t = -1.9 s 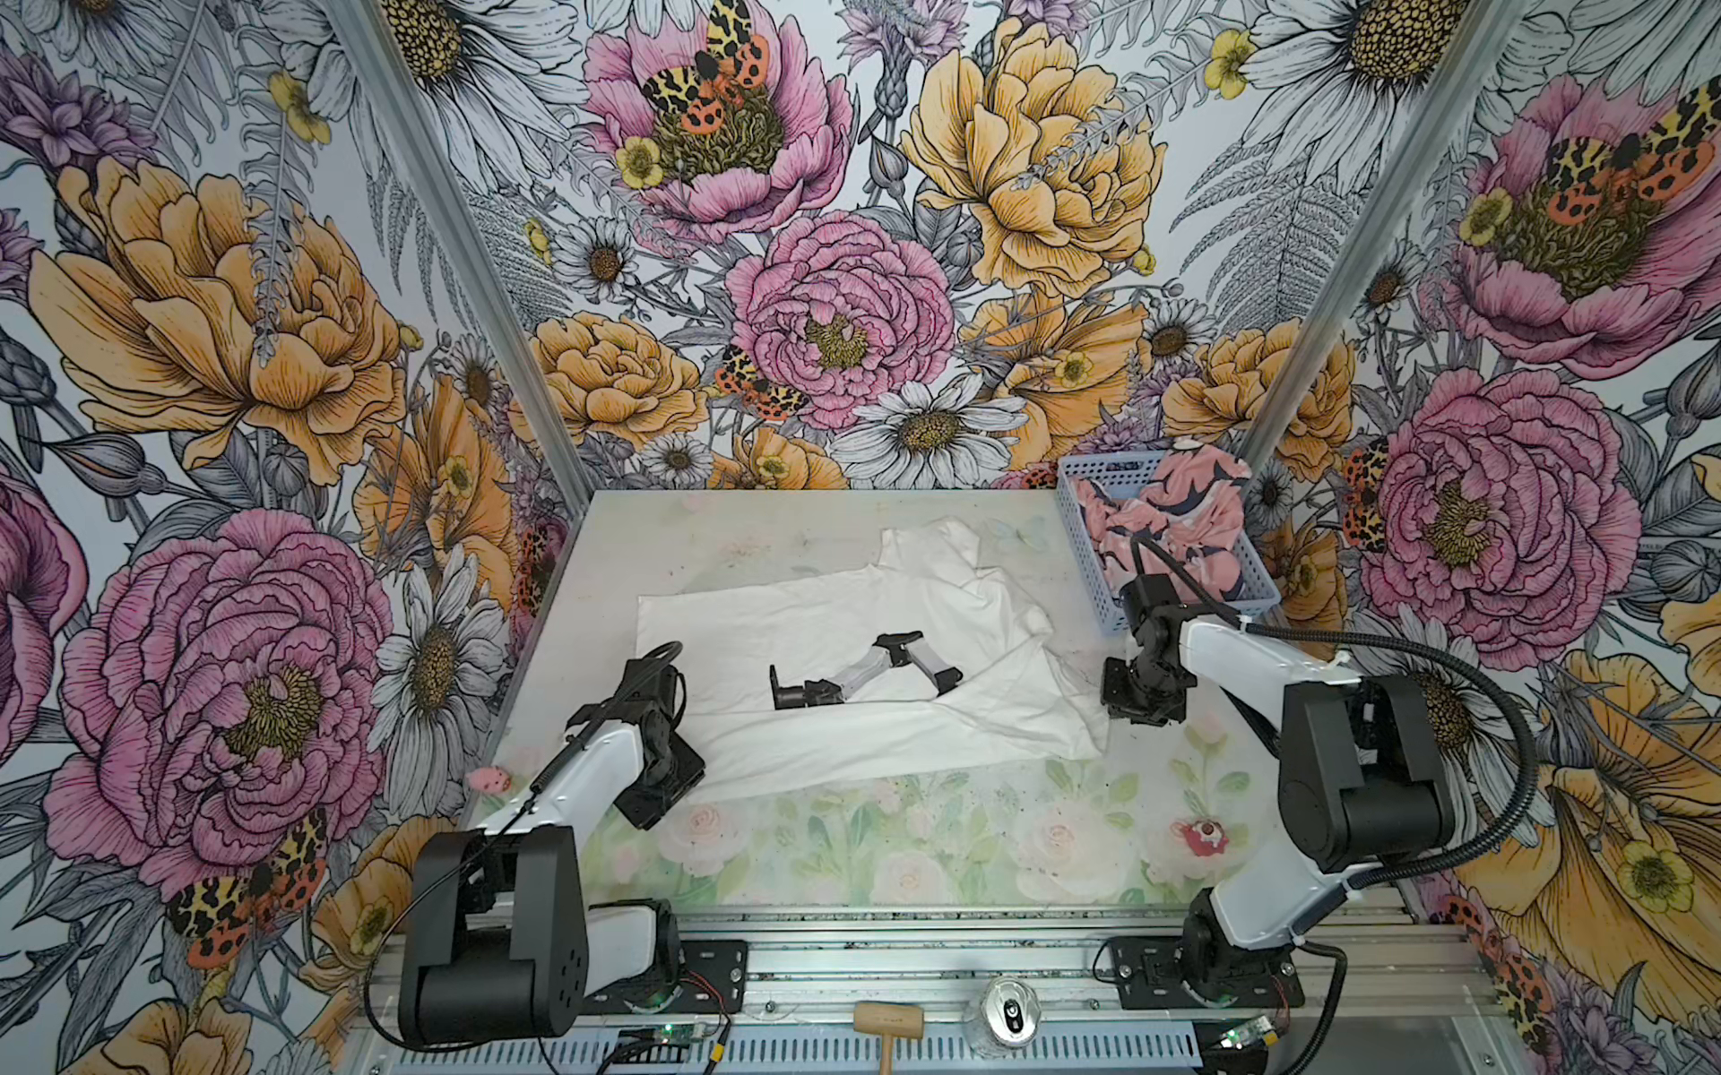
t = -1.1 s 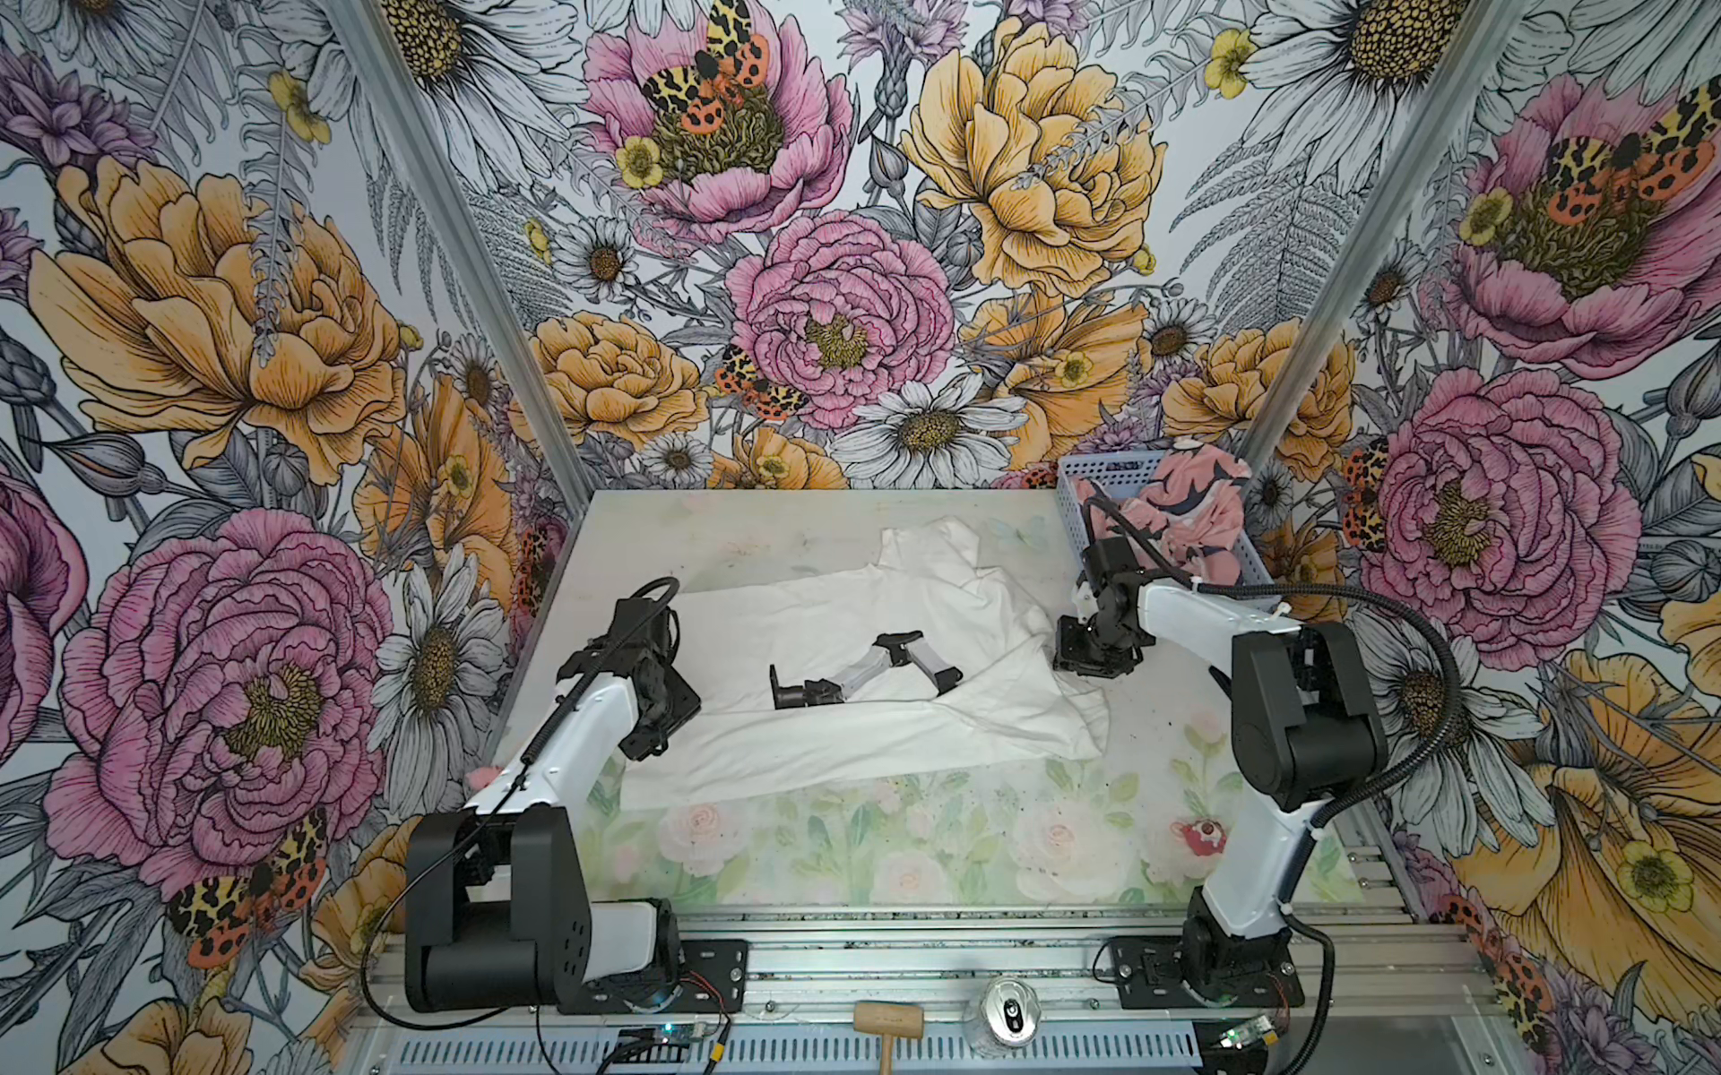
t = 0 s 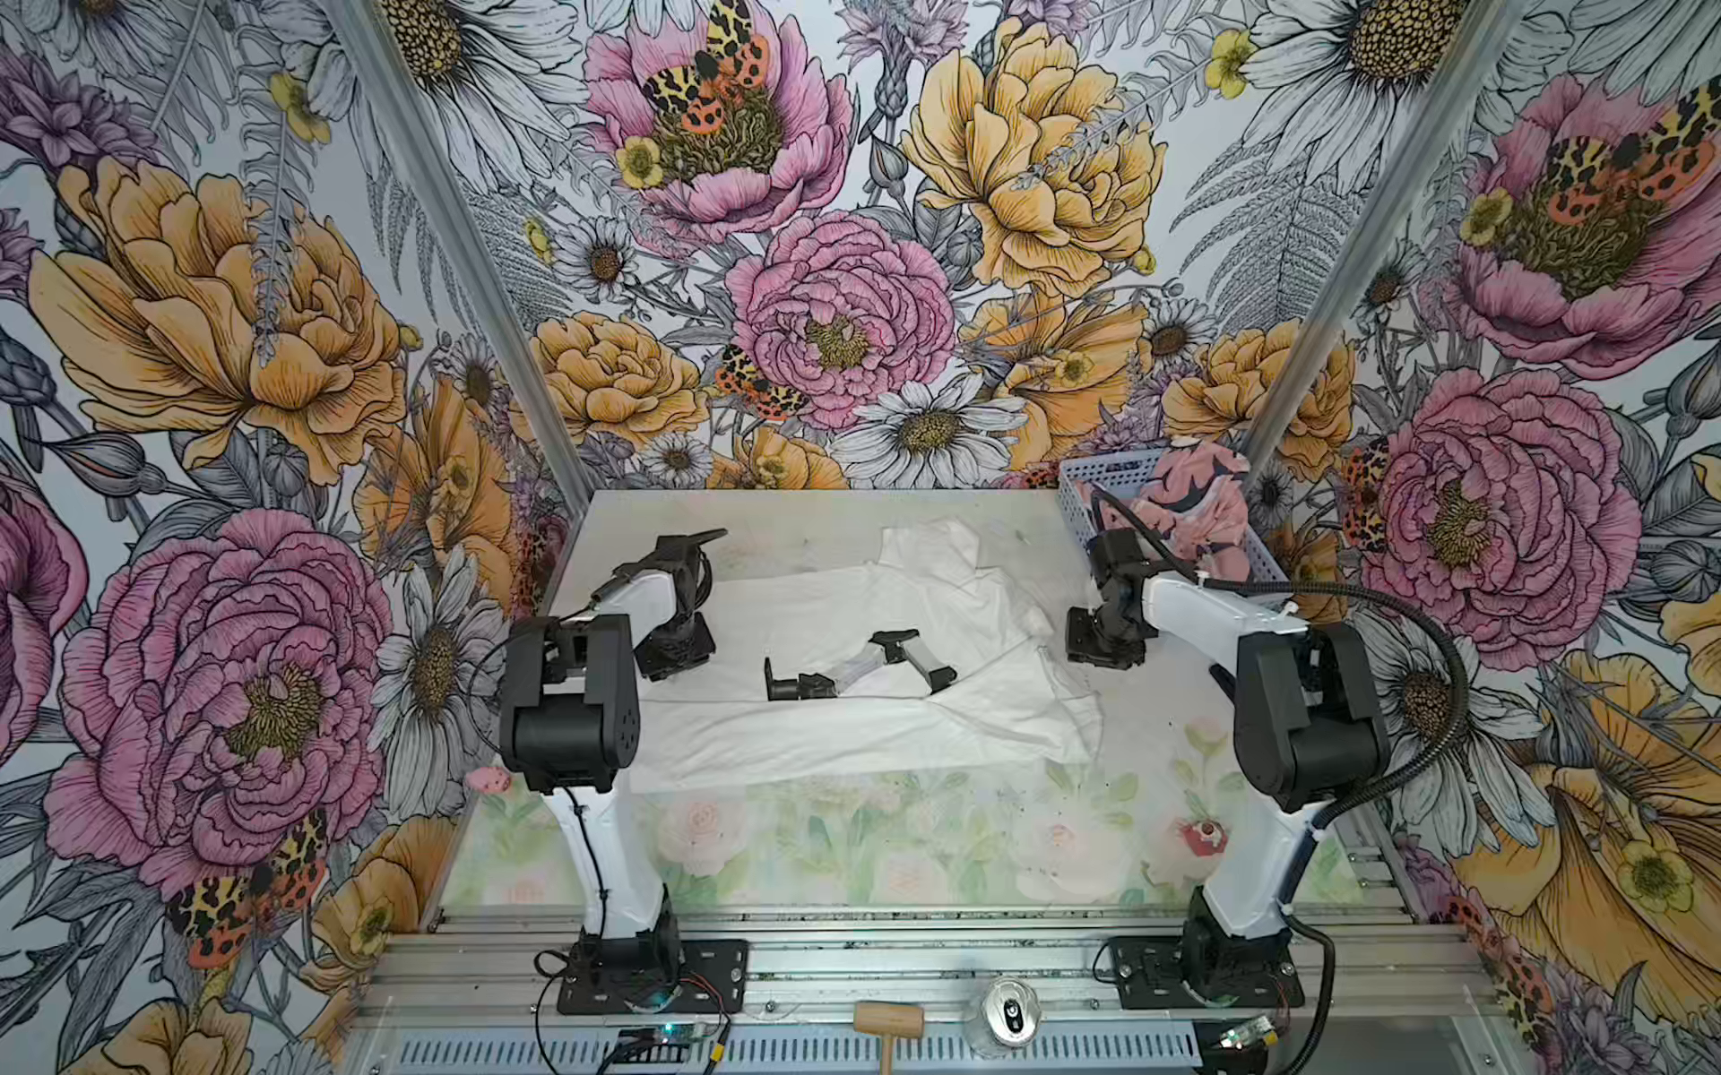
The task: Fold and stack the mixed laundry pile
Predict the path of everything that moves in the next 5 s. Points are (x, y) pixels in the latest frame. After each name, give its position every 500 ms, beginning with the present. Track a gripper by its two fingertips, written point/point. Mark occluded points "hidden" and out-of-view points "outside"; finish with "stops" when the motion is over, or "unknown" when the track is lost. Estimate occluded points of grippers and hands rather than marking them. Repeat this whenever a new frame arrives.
robot's left gripper: (663, 676)/(686, 668) (642, 659)/(664, 651) (640, 659)/(662, 651) (639, 659)/(663, 650) (643, 637)/(679, 621) (662, 696)/(697, 677) (701, 721)/(736, 702) (723, 719)/(757, 701) stops
robot's right gripper: (1071, 656)/(1095, 661) (1041, 636)/(1067, 640) (1032, 664)/(1059, 667) (1056, 668)/(1085, 670) (1055, 724)/(1076, 727) (1060, 717)/(1087, 719) (935, 687)/(968, 696) (923, 703)/(954, 719) (920, 699)/(950, 717) (919, 692)/(948, 710) (917, 680)/(945, 699)

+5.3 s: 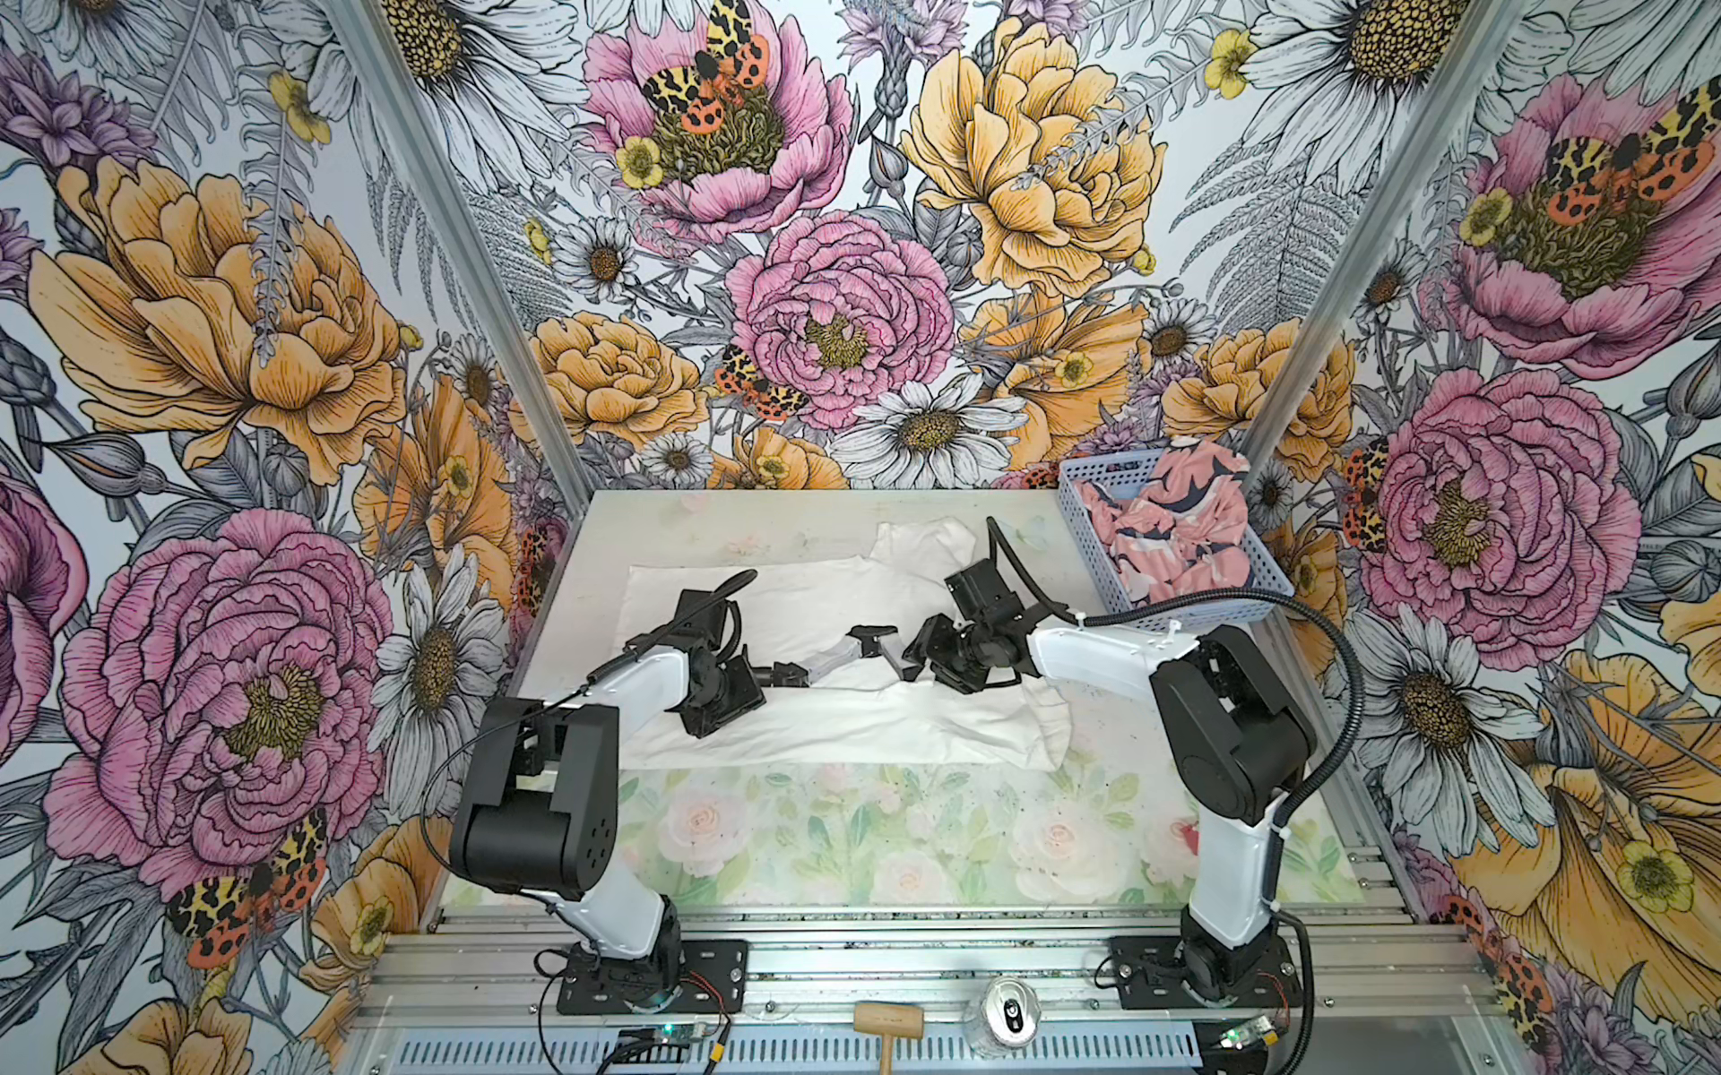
white printed T-shirt: (844, 658) (844, 658) (844, 658) (844, 658) (844, 658) (844, 658) (846, 660) (851, 665) (855, 669) (860, 678) (867, 697)
robot's left gripper: (726, 720)/(760, 701) (727, 722)/(761, 704) (724, 733)/(758, 715) (720, 733)/(755, 715) (719, 733)/(753, 715) (715, 739)/(751, 721) (681, 732)/(718, 712) (701, 762)/(738, 741) (694, 645)/(733, 625) (686, 662)/(717, 645) (687, 722)/(719, 704)
robot's right gripper: (907, 654)/(934, 673) (923, 630)/(950, 646) (1016, 733)/(1041, 738) (1039, 756)/(1057, 756) (1058, 753)/(1059, 753) (1052, 729)/(1069, 729) (987, 709)/(1012, 708) (1046, 741)/(1075, 740) (1003, 636)/(1033, 634) (982, 638)/(1010, 635) (1015, 687)/(1044, 682)

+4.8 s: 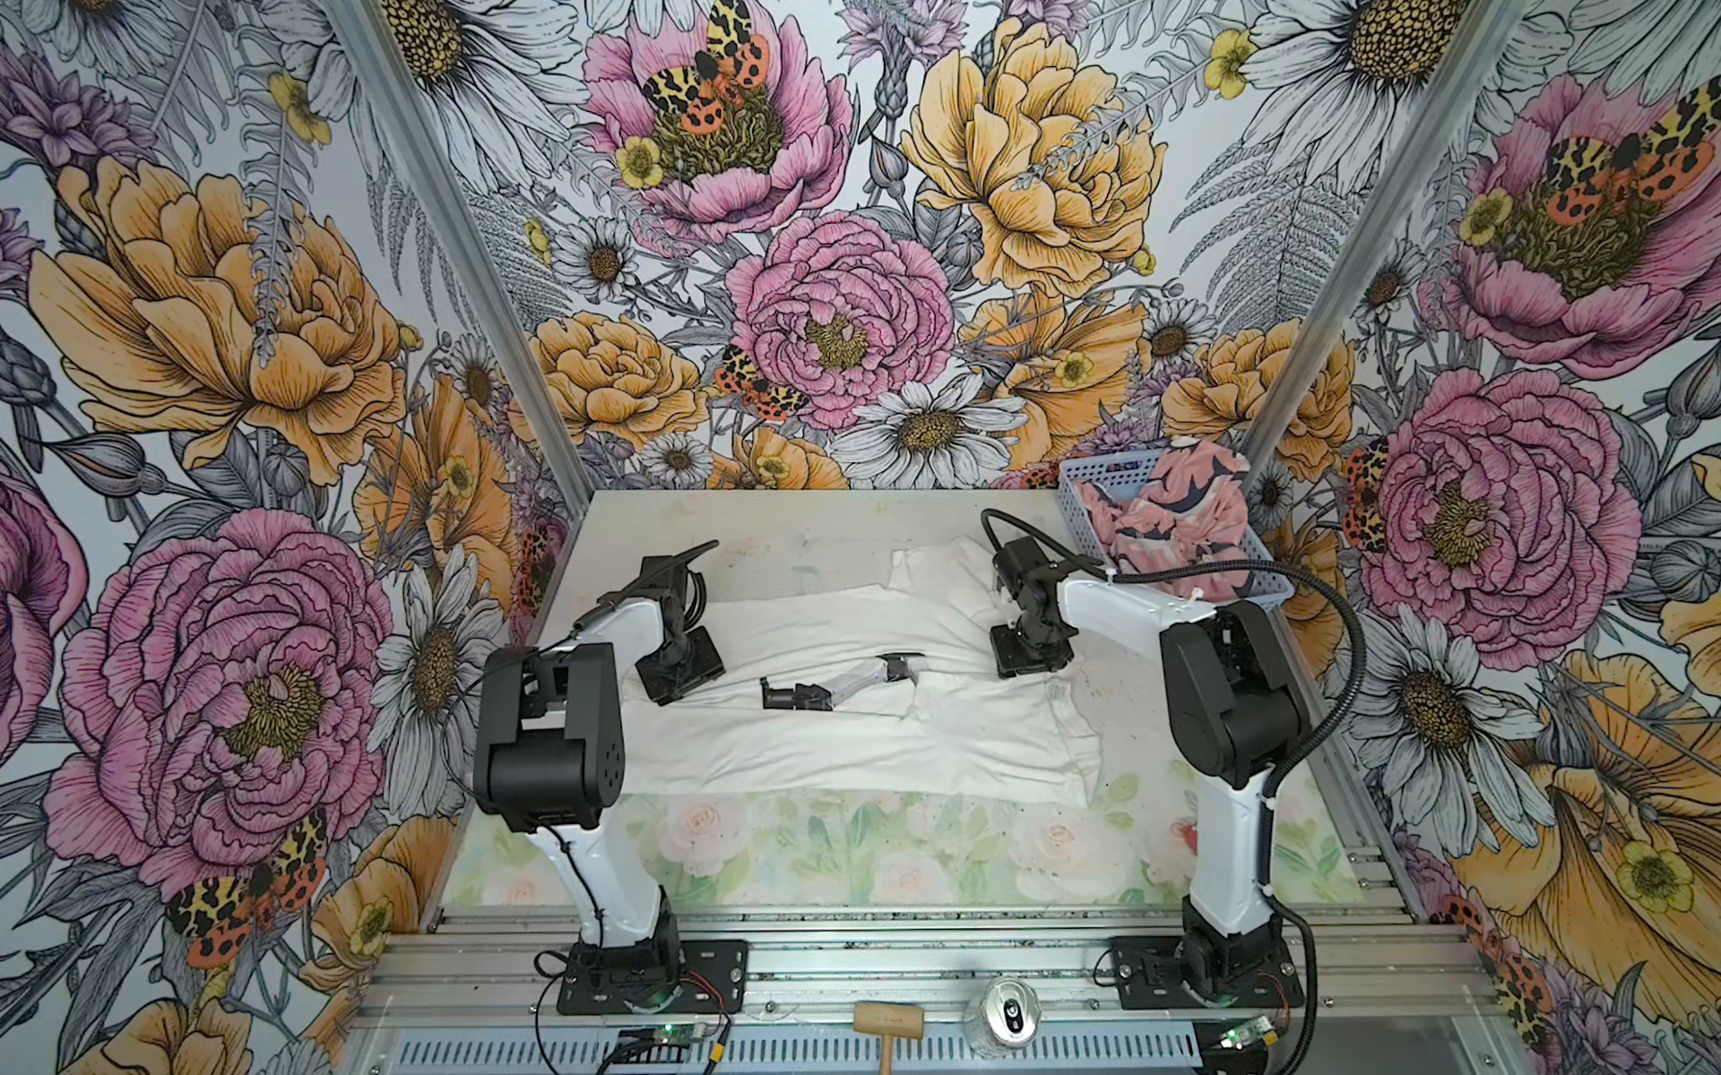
robot's left gripper: (683, 696)/(714, 679) (683, 682)/(719, 662) (641, 629)/(664, 614) (635, 628)/(652, 616) (642, 634)/(650, 629) (650, 620)/(651, 620) (660, 595)/(660, 595) stops
robot's right gripper: (1004, 673)/(1034, 668) (1015, 676)/(1046, 671) (1001, 631)/(1031, 630) (999, 632)/(1030, 632) (999, 632)/(1030, 632) (993, 570)/(1024, 572) (982, 550)/(1006, 555) (981, 551)/(985, 552) (980, 556)/(996, 561) (986, 561)/(987, 562) (970, 559)/(970, 559)

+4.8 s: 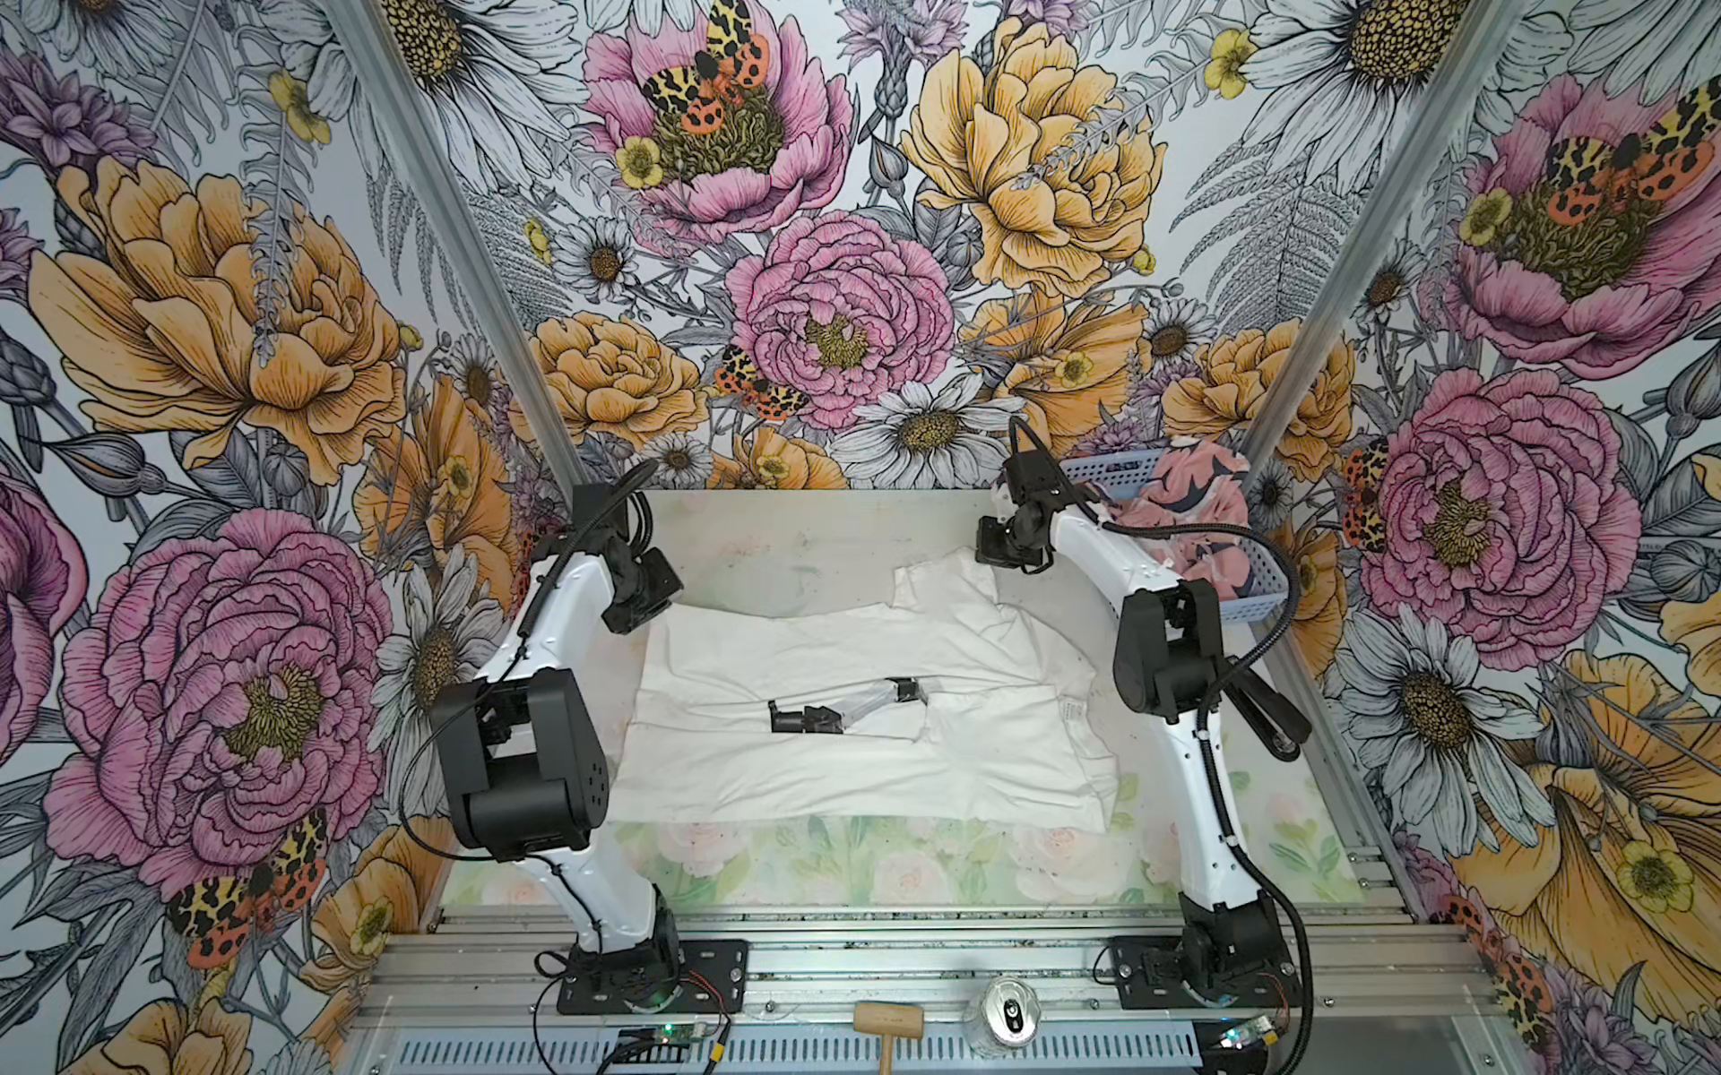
robot's left gripper: (664, 603)/(664, 603) (668, 613)/(668, 613) (677, 614)/(677, 613) (677, 617)/(678, 617) (678, 619)/(678, 618) (678, 621)/(679, 621) (678, 620)/(678, 619) (676, 577)/(677, 577) (663, 598)/(664, 597) (660, 631)/(661, 631) (631, 662)/(631, 662)
robot's right gripper: (983, 556)/(984, 556) (953, 641)/(969, 636) (944, 632)/(966, 629) (922, 661)/(947, 654) (924, 655)/(940, 649) (931, 660)/(937, 657) (939, 650)/(940, 650) (973, 566)/(974, 566) (992, 555)/(992, 555) (1006, 597)/(1007, 597) (1036, 624)/(1037, 624)

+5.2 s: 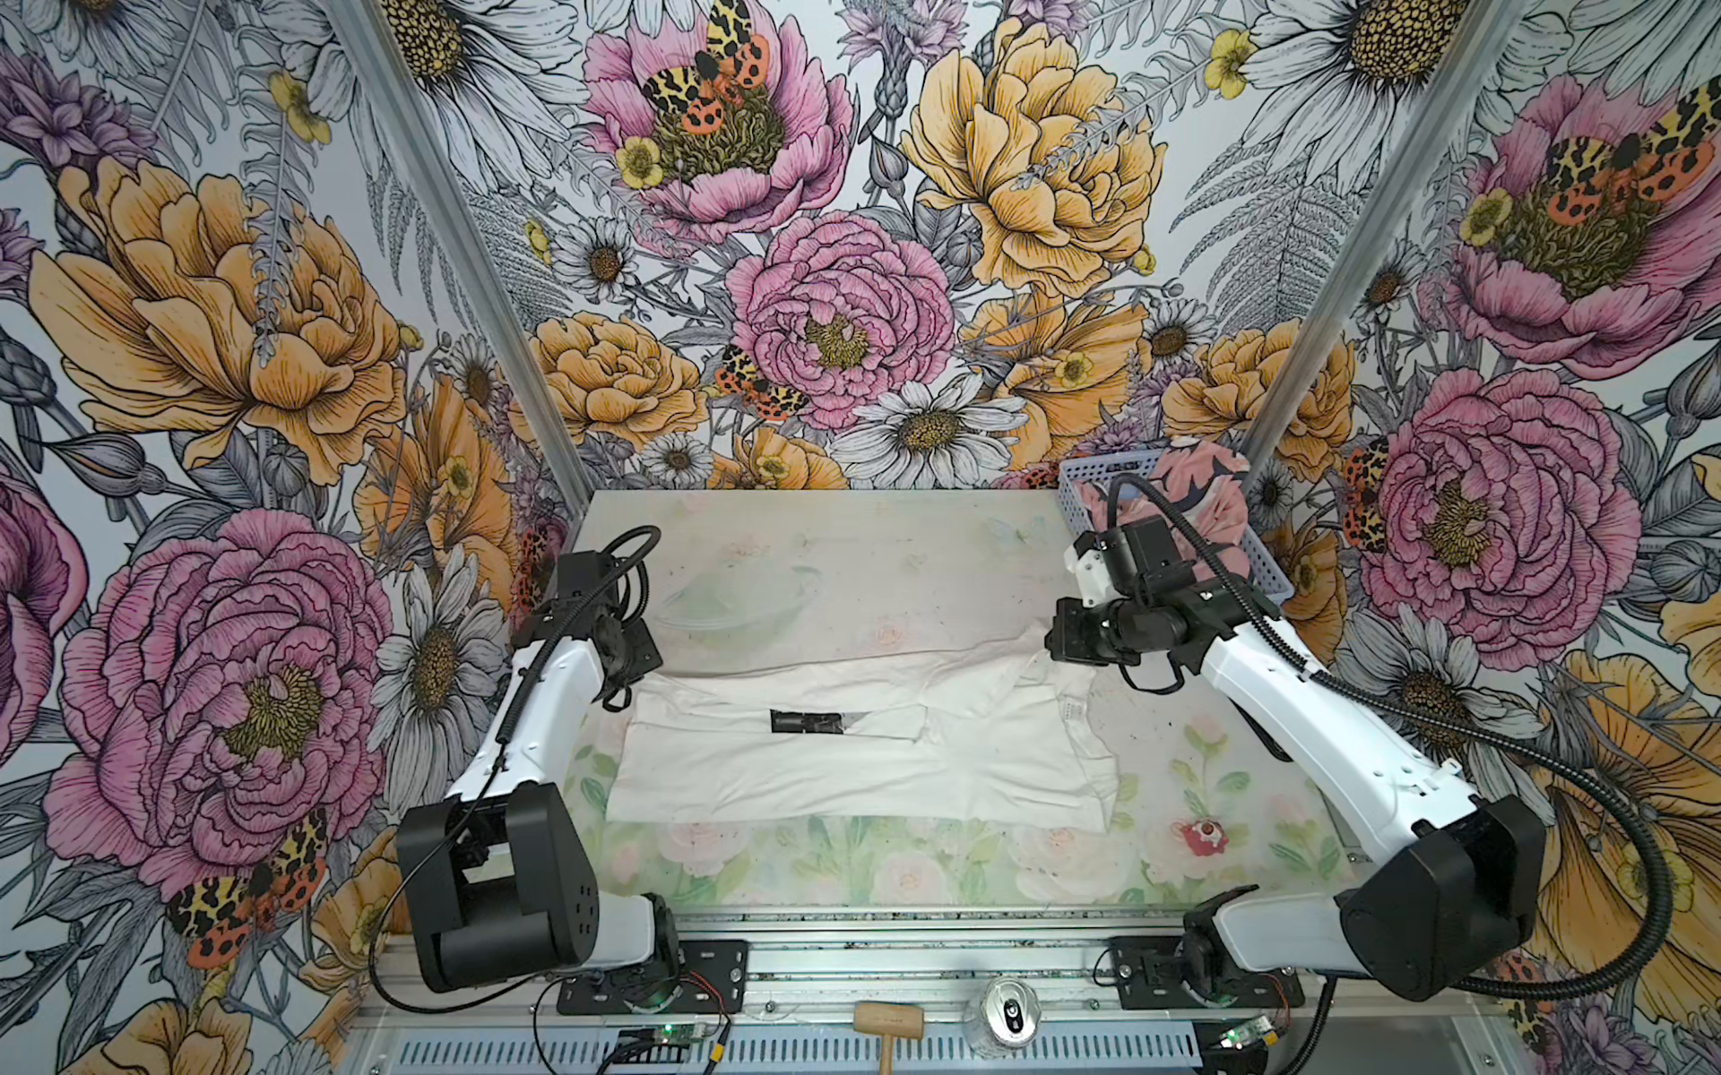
white printed T-shirt: (866, 736) (869, 736) (867, 717) (866, 699) (866, 701) (866, 726) stops
robot's left gripper: (626, 669)/(626, 668) (626, 695)/(627, 695) (627, 636)/(627, 636) (642, 586)/(643, 586) (648, 608)/(649, 608) (627, 658)/(628, 658) (627, 682)/(628, 682) (636, 704)/(637, 703) (626, 716)/(627, 716) stops
robot's right gripper: (1047, 642)/(1048, 642) (1056, 648)/(1057, 648) (1062, 573)/(1062, 573) (1050, 516)/(1050, 516) (1048, 540)/(1049, 540) (1063, 607)/(1064, 607) (1072, 639)/(1073, 639) (1081, 663)/(1082, 664) (1094, 667)/(1095, 667) (1093, 688)/(1094, 688) (1090, 708)/(1091, 709)

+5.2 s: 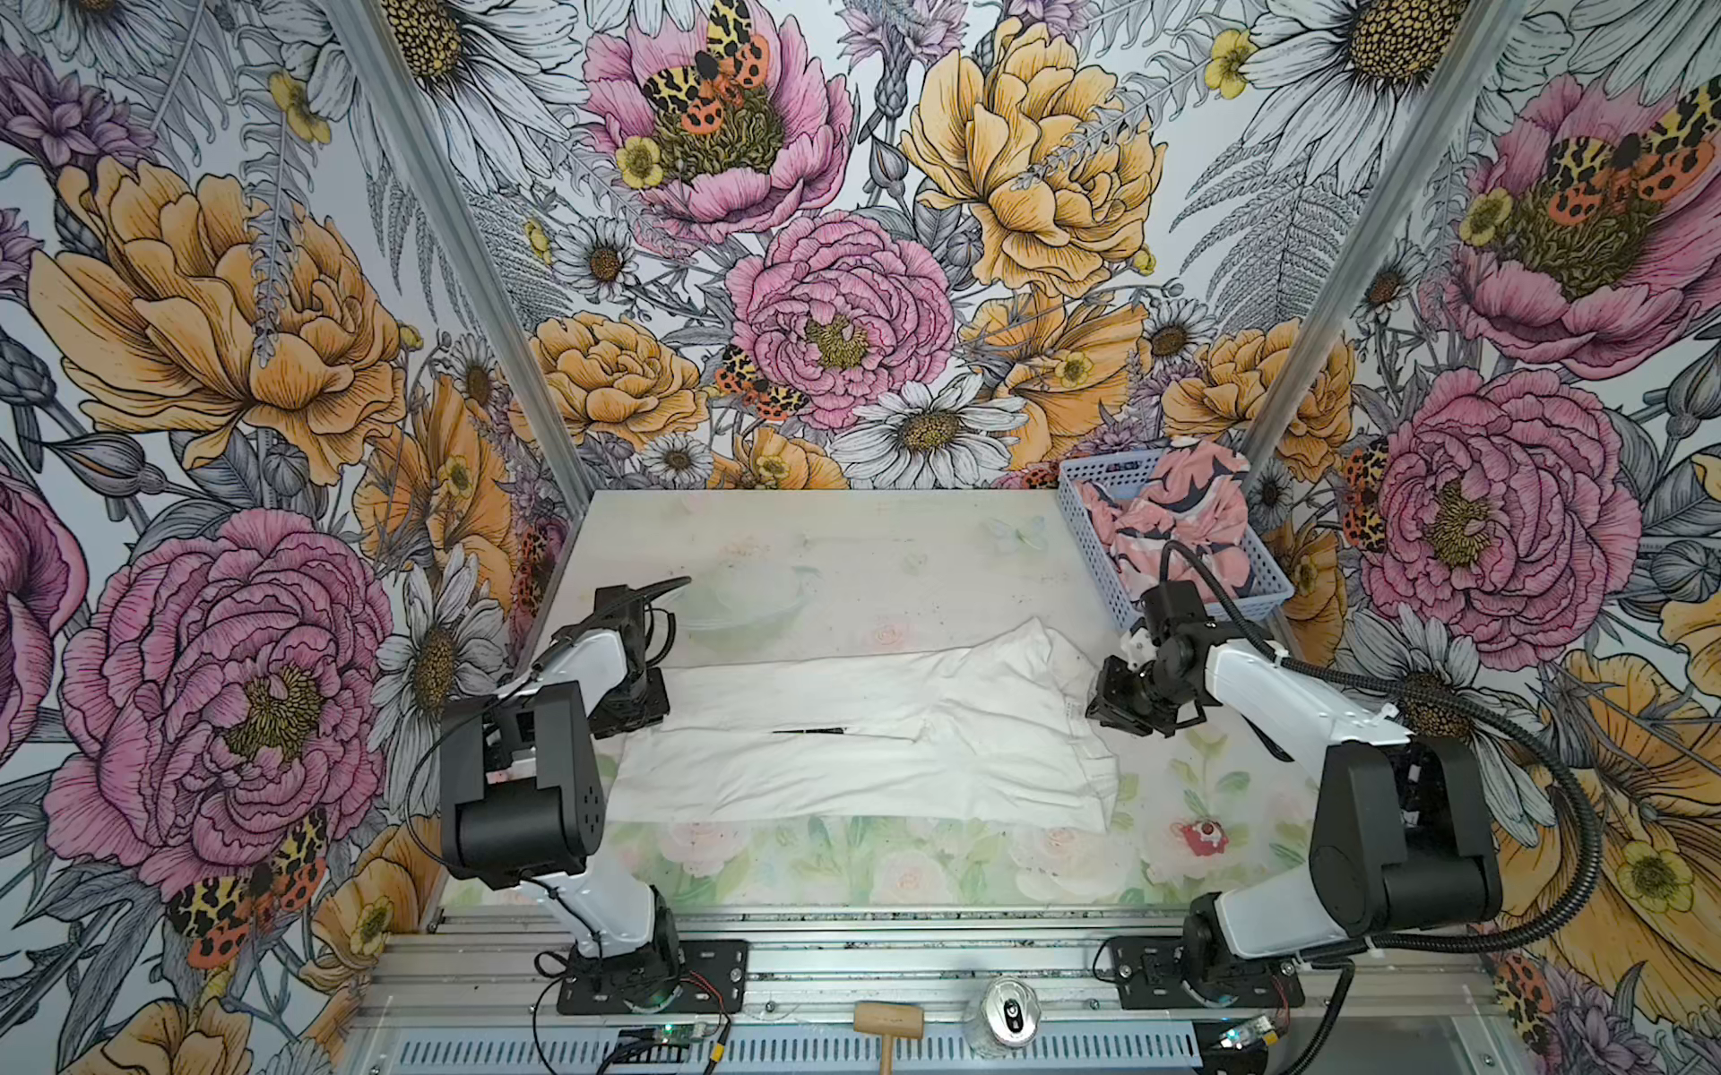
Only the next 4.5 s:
robot's left gripper: (614, 729)/(642, 722) (629, 700)/(667, 690) (665, 693)/(703, 684) stops
robot's right gripper: (1087, 714)/(1101, 721) (985, 738)/(1013, 738) (960, 745)/(983, 737) (978, 744)/(981, 743) (976, 747)/(977, 747) (984, 756)/(986, 755) (982, 735)/(995, 730) (958, 739)/(976, 729) (954, 766)/(970, 754) (961, 759)/(975, 749)

